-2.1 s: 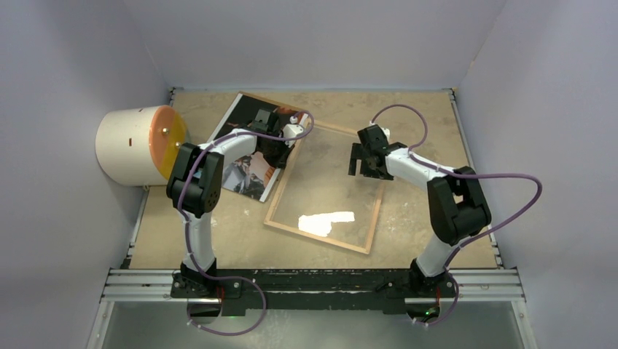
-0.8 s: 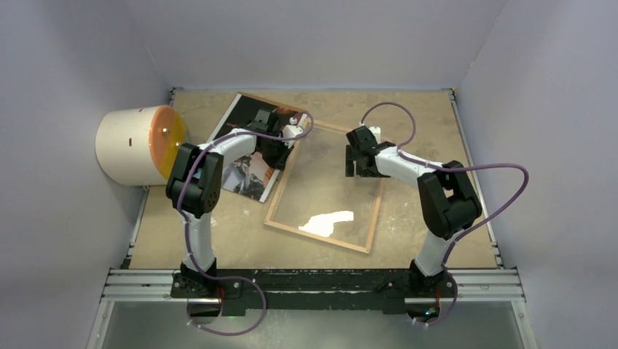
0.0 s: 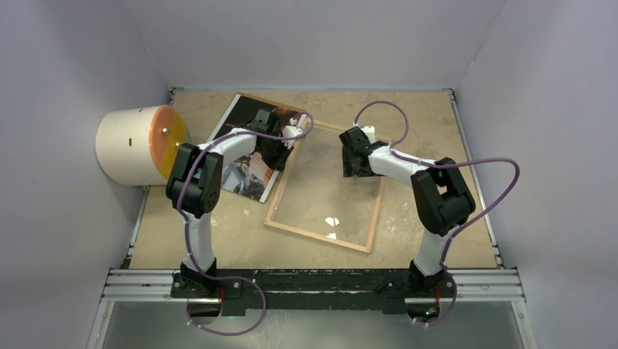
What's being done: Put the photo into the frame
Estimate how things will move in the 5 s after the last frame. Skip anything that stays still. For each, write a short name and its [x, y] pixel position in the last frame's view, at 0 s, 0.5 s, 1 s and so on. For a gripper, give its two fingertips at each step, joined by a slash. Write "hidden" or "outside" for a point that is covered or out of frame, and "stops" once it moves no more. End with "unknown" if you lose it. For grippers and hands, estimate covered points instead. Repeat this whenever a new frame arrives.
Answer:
robot's left gripper: [283, 169]/[284, 170] [282, 169]/[283, 170] [281, 170]/[282, 171] [281, 170]/[282, 171] [302, 160]/[303, 162] [334, 176]/[334, 179] [329, 182]/[328, 185] [357, 201]/[356, 204] [368, 205]/[367, 206] [374, 206]/[372, 207] [373, 204]/[372, 205]

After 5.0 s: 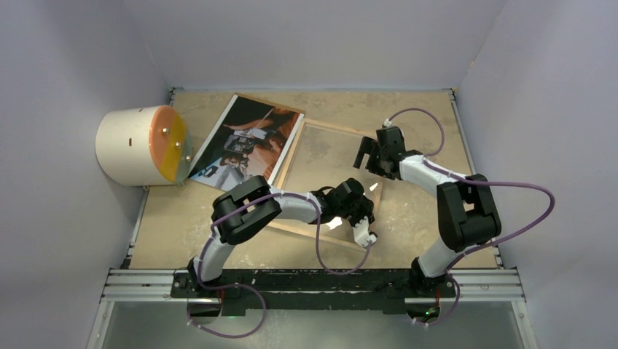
wooden picture frame: [333, 183] [339, 184] [341, 185] [342, 185] [342, 185] [342, 185] [347, 187] [359, 194] stops
robot's left gripper: [373, 203]/[372, 205] [372, 204]/[370, 206] [370, 205]/[369, 206] [369, 201]/[367, 203] [351, 134]/[349, 149] [278, 148]/[281, 159] [290, 166]/[293, 177] [294, 169]/[298, 180] [215, 99]/[229, 107] [200, 95]/[214, 102] [202, 102]/[216, 111]
robot's right gripper: [356, 165]/[380, 173] [364, 168]/[388, 175] [369, 167]/[394, 174] [377, 153]/[400, 163] [373, 144]/[394, 153] [381, 141]/[381, 141] [380, 142]/[380, 142] [343, 150]/[351, 153] [285, 148]/[297, 152] [288, 157]/[301, 162] [289, 158]/[301, 163]

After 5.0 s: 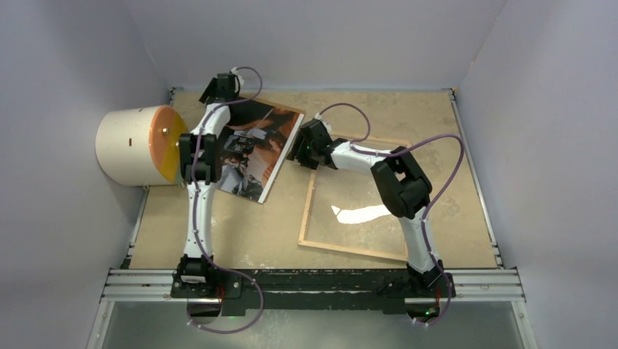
wooden picture frame: [359, 195] [359, 195] [359, 195] [359, 195] [359, 195] [359, 195] [359, 195] [367, 196] [375, 196] stops
photo print with white back: [248, 148] [256, 153] [263, 159] [263, 162] [259, 167] [258, 172] [260, 175] stops
brown backing board: [249, 146] [257, 151] [264, 157] [264, 160] [260, 165] [258, 170] [260, 173] stops
robot's left gripper: [203, 103]/[216, 111] [214, 119]/[227, 128] [217, 134]/[229, 143] [219, 138]/[229, 147] [217, 142]/[227, 151] [213, 151]/[222, 160] [209, 156]/[220, 166] [210, 148]/[222, 158] [214, 138]/[228, 146] [222, 136]/[236, 144] [230, 139]/[241, 146]
robot's right gripper: [289, 158]/[302, 163] [293, 155]/[305, 162] [298, 154]/[308, 161] [298, 160]/[308, 163] [296, 163]/[307, 164] [291, 166]/[306, 167] [283, 169]/[304, 171] [297, 169]/[317, 173] [306, 152]/[325, 158] [302, 142]/[319, 148] [301, 139]/[315, 145]

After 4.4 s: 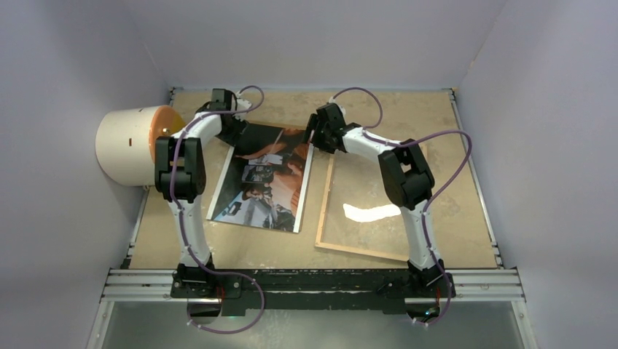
robot's left gripper: [220, 136]/[234, 144] [230, 139]/[240, 146] [219, 128]/[232, 136] [210, 140]/[222, 147] [216, 143]/[228, 151] [237, 144]/[247, 153] [224, 133]/[236, 144] [227, 159]/[237, 170] stops
robot's right gripper: [303, 142]/[320, 148] [301, 139]/[315, 145] [304, 145]/[320, 151] [302, 150]/[316, 158] [299, 152]/[311, 160] [294, 155]/[306, 164] [296, 176]/[310, 183] [284, 222]/[298, 227] [276, 236]/[288, 242] [280, 229]/[288, 234] [281, 226]/[288, 231]

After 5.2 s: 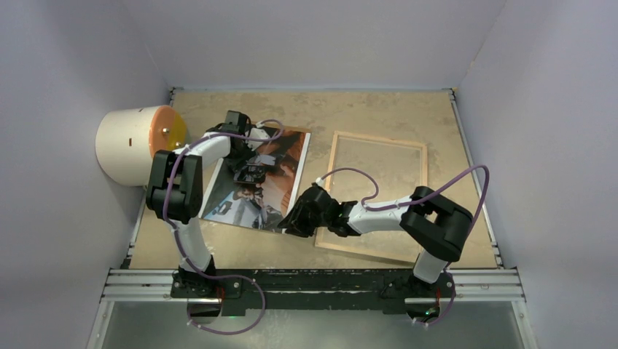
photo print with white back: [255, 177] [255, 177] [255, 177] [255, 177] [255, 177] [255, 177] [256, 175] [306, 164] [361, 157] [350, 193] [344, 195]
robot's left gripper: [226, 157]/[235, 168] [226, 157]/[235, 168] [226, 157]/[235, 168] [226, 158]/[235, 168] [226, 158]/[235, 169] [226, 158]/[234, 169] [224, 160]/[233, 171] [204, 111]/[223, 129] [208, 128]/[228, 146] [208, 131]/[228, 149] [209, 136]/[228, 154]
robot's right gripper: [279, 225]/[285, 230] [282, 231]/[288, 236] [282, 232]/[287, 236] [283, 231]/[286, 234] [281, 225]/[284, 227] [283, 226]/[285, 228] [286, 227]/[286, 227] [314, 162]/[314, 162] [387, 74]/[387, 74] [278, 208]/[278, 208] [288, 225]/[291, 223]

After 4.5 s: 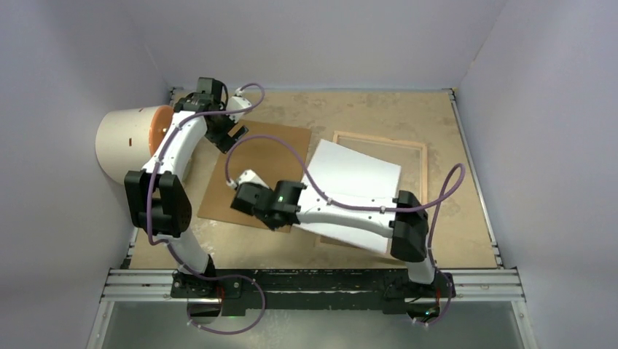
photo print with white back: [350, 196] [344, 195] [338, 195] [336, 195] [336, 195] [339, 191] [345, 187] [352, 187] [358, 191] [360, 194] [363, 196]
robot's left gripper: [208, 131]/[228, 149] [209, 136]/[228, 155] [209, 143]/[228, 161] [212, 145]/[231, 164] [211, 140]/[231, 159] [212, 140]/[231, 158] [214, 138]/[233, 157] [216, 137]/[236, 156] [217, 137]/[236, 156] [217, 137]/[236, 156] [232, 147]/[250, 166]
robot's right gripper: [278, 212]/[278, 212] [287, 225]/[292, 221] [279, 245]/[295, 228] [294, 254]/[302, 236] [299, 245]/[304, 230] [310, 238]/[311, 236] [316, 222]/[316, 222] [331, 221]/[331, 221] [347, 225]/[347, 225] [357, 219]/[357, 219] [353, 230]/[353, 230]

